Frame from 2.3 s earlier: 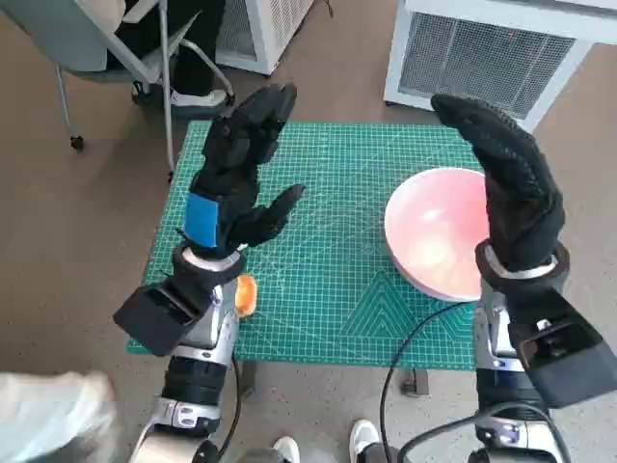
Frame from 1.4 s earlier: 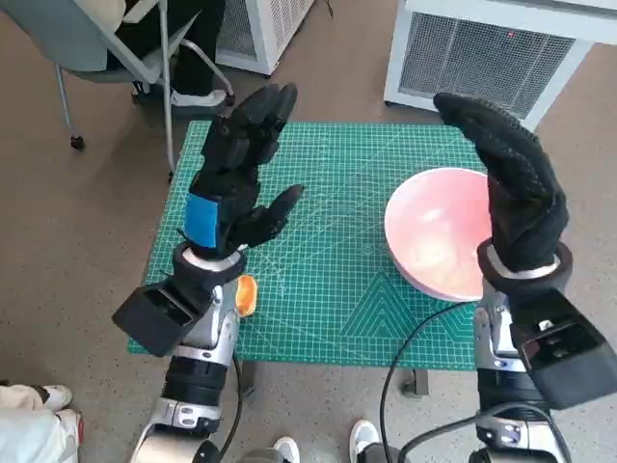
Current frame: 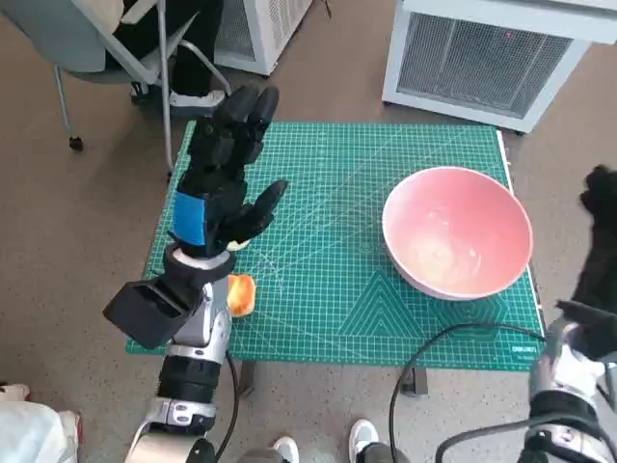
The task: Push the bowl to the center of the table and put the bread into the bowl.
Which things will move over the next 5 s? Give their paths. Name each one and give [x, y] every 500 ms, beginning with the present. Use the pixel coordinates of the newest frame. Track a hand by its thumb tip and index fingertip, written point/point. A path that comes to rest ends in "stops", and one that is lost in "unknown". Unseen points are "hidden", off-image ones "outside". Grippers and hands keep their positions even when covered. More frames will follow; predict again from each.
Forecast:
pink bowl: [458, 233] [454, 233] [433, 230] [402, 225] [382, 221] [377, 220] stops
hand on the left: [284, 183]/[273, 90] [275, 181]/[263, 89] [263, 184]/[251, 92] [251, 191]/[236, 96] [233, 205]/[217, 111] [207, 230]/[190, 138] [187, 266]/[184, 176] [183, 295]/[196, 213] [189, 312]/[210, 236] [199, 317]/[220, 246] [208, 319]/[229, 254]
hand on the right: [615, 193]/[600, 171] [595, 198]/[561, 179] [566, 186]/[525, 170] [532, 161]/[492, 151] [515, 138]/[473, 129] [522, 115]/[477, 103] [532, 108]/[459, 68] [520, 138]/[432, 91] [504, 156]/[420, 113] [501, 161]/[418, 117] [500, 162]/[417, 118]

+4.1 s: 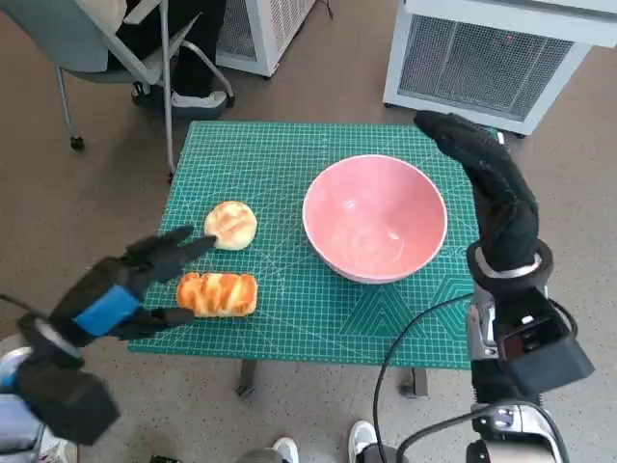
long ridged bread: [217, 295] [217, 295] [217, 295] [217, 294] [219, 292] [229, 263] [280, 221] [353, 185] [364, 199] [366, 211] [372, 215]
hand on the left: [191, 314]/[213, 240] [201, 317]/[222, 248] [210, 320]/[230, 255] [219, 319]/[238, 264] [222, 314]/[241, 271] [230, 289]/[248, 241] [276, 248]/[300, 199] [343, 209]/[380, 162] [350, 220]/[392, 179] [331, 220]/[375, 170] [305, 204]/[349, 135]
hand on the right: [501, 159]/[418, 117] [501, 161]/[418, 117] [500, 163]/[417, 118] [499, 165]/[416, 120] [498, 166]/[416, 122] [499, 166]/[417, 122] [502, 167]/[420, 122] [507, 168]/[425, 122] [516, 172]/[434, 124] stops

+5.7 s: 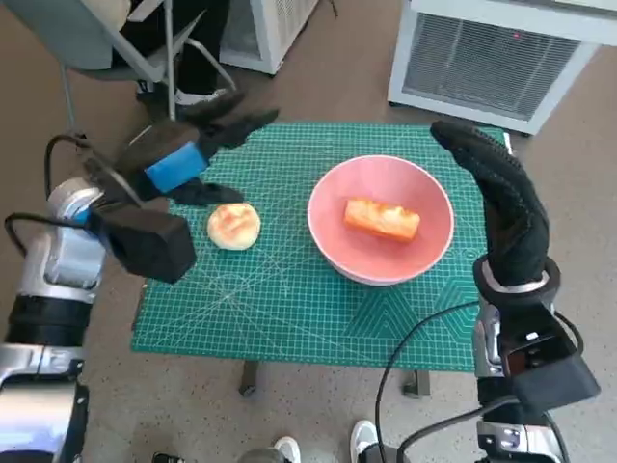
round bread bun: [230, 226] [230, 226] [230, 226] [230, 226] [230, 226] [243, 168] [284, 146] [367, 177] [367, 230] [365, 238] [363, 247]
hand on the left: [241, 198]/[276, 114] [229, 221]/[262, 149] [222, 242]/[255, 184] [228, 246]/[250, 199] [231, 246]/[252, 203] [239, 192]/[265, 144] [275, 172]/[308, 124] [353, 203]/[394, 161] [345, 247]/[398, 218] [350, 214]/[385, 147] [355, 180]/[373, 77]
hand on the right: [514, 174]/[434, 127] [510, 172]/[430, 125] [504, 169]/[422, 123] [508, 169]/[424, 123] [507, 169]/[423, 123] [508, 169]/[424, 124] [510, 170]/[424, 125] [511, 172]/[425, 126] [521, 177]/[435, 130] [549, 178]/[456, 115] [578, 178]/[477, 100]

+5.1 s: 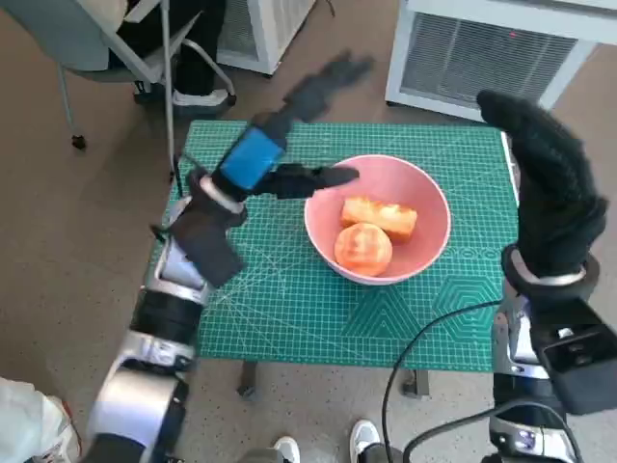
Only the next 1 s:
hand on the left: [356, 174]/[370, 63] [343, 166]/[338, 45] [333, 167]/[327, 44]
hand on the right: [583, 178]/[481, 96] [609, 173]/[481, 60] [614, 156]/[480, 32]

